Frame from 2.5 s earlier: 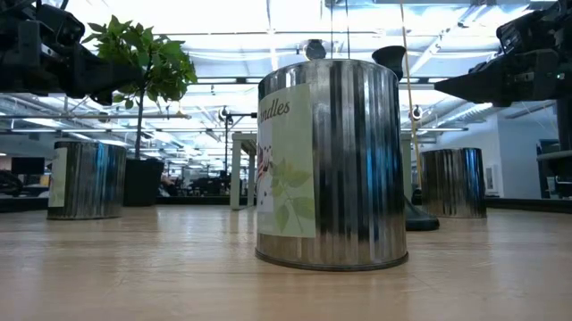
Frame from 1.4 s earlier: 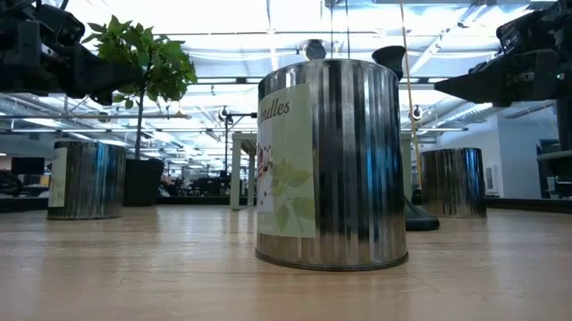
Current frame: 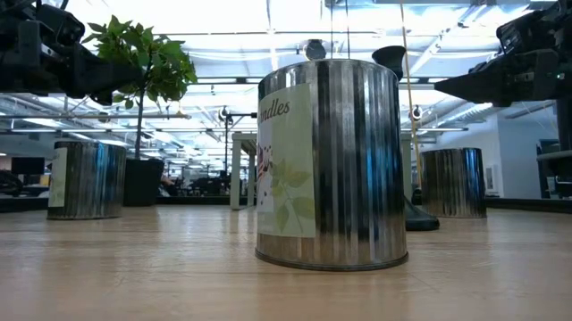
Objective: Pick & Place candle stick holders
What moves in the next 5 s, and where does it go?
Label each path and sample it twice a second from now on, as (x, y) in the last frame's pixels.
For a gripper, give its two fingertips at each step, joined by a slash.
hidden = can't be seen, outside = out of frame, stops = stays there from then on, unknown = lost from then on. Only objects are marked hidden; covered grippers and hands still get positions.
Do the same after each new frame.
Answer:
ribbed metal candle tin: (87, 180) (87, 180) (87, 180) (87, 180) (87, 180) (87, 180) (87, 180) (87, 180) (87, 180) (88, 180) (145, 134)
robot's left gripper: (141, 74)/(140, 73) (141, 74)/(140, 73) (141, 74)/(140, 73) (141, 66)/(140, 65) (142, 62)/(138, 58) (150, 43)/(139, 28) (173, 21)/(161, 4) (167, 80)/(160, 73) (106, 133)/(94, 126) (95, 164)/(82, 163) (110, 148)/(109, 148)
robot's right gripper: (438, 90)/(438, 90) (438, 90)/(438, 90) (438, 88)/(438, 88) (436, 69)/(436, 69) (439, 44)/(436, 48) (438, 16)/(423, 34) (410, 31)/(399, 47) (408, 42)/(397, 56) (408, 55)/(397, 68) stops

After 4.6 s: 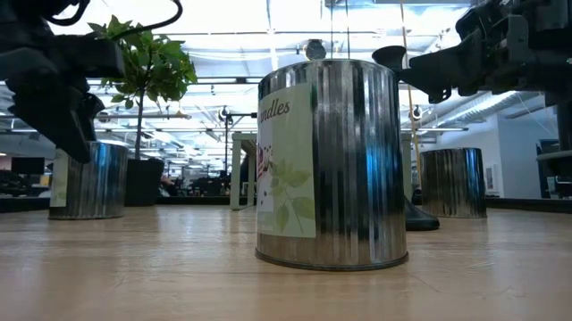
ribbed metal candle tin: (88, 180) (159, 123) (230, 66) (273, 72) (266, 102) (265, 113) (264, 116) (265, 119) (270, 121) stops
robot's left gripper: (95, 165)/(85, 164) (129, 124)/(128, 124) (231, 17)/(231, 16) (282, 65)/(282, 65) (281, 98)/(281, 98) (275, 102)/(275, 102) (275, 107)/(275, 107) (275, 109)/(277, 109) (282, 106)/(284, 106) (284, 98)/(286, 97) (259, 23)/(259, 22)
robot's right gripper: (409, 58)/(397, 70) (408, 57)/(397, 69) (408, 49)/(397, 60) (408, 53)/(397, 64) (409, 65)/(398, 76) (409, 67)/(398, 77) (409, 67)/(398, 77) (409, 67)/(398, 77) (409, 67)/(398, 77) (409, 69)/(398, 78) (417, 85)/(403, 94)

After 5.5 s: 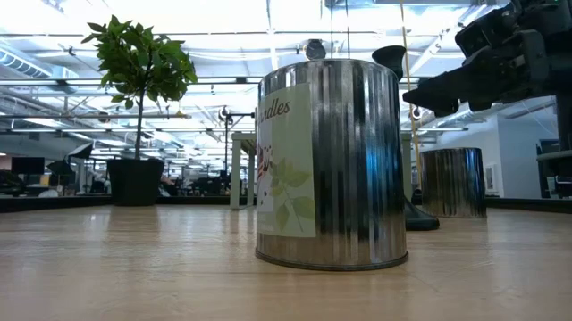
ribbed metal candle tin: (453, 183) (453, 183) (453, 183) (453, 183) (453, 183) (453, 183) (453, 183) (455, 183) (453, 181) (396, 90) (334, 66)
robot's left gripper: outside (174, 77)/(173, 76) (193, 104)/(190, 102) (200, 105)/(195, 101) (205, 101)/(200, 98) (204, 107)/(199, 105) stops
robot's right gripper: (418, 80)/(405, 91) (415, 84)/(403, 94) (412, 83)/(402, 92) (423, 97)/(408, 108) (419, 86)/(408, 97) (454, 121)/(440, 131) (465, 132)/(450, 140) (466, 151)/(453, 157) (457, 158)/(456, 158) (399, 63)/(399, 63) (333, 52)/(333, 52)

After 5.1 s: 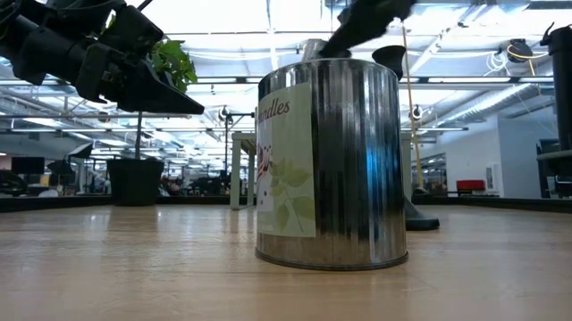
ribbed metal candle tin: (331, 165) (331, 165) (331, 165) (331, 165) (331, 165) (331, 165) (331, 165) (331, 165) (331, 165) (332, 154) (335, 135)
robot's left gripper: (203, 109)/(197, 109) (203, 109)/(197, 109) (203, 110)/(198, 109) (203, 110)/(198, 109) (203, 110)/(198, 109) (202, 113)/(196, 111) (200, 116)/(195, 113) (199, 119)/(195, 115) (197, 124)/(192, 120) (194, 130)/(189, 127) (194, 129)/(189, 127)
robot's right gripper: (325, 54)/(325, 54) (342, 97)/(342, 97) (351, 102)/(351, 102) (348, 107)/(348, 107) (348, 107)/(349, 107) (343, 101)/(346, 102) (330, 42)/(331, 46) outside (342, 39)/(323, 62) (431, 67)/(374, 93) (428, 100)/(383, 114)

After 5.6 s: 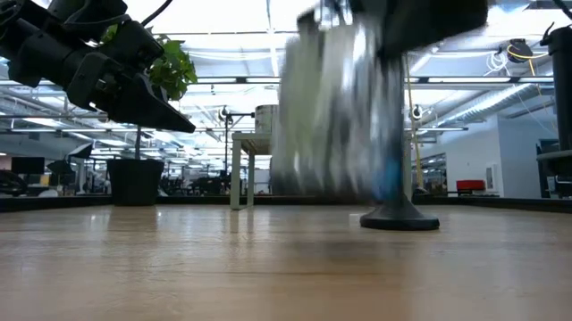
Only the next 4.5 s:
ribbed metal candle tin: (338, 112) (314, 59) (310, 54) (318, 78) (316, 101) (318, 110) (320, 119) stops
robot's left gripper: (194, 129)/(189, 128) (194, 129)/(189, 128) (197, 122)/(192, 121) (204, 107)/(199, 106) (206, 100)/(201, 100) stops
robot's right gripper: (397, 38)/(395, 39) outside (310, 37)/(310, 37) (313, 52)/(313, 52) (311, 96)/(311, 96) (312, 105)/(313, 105) (313, 110)/(314, 110) (308, 106)/(310, 106) (300, 86)/(302, 87) (321, 24)/(319, 32)

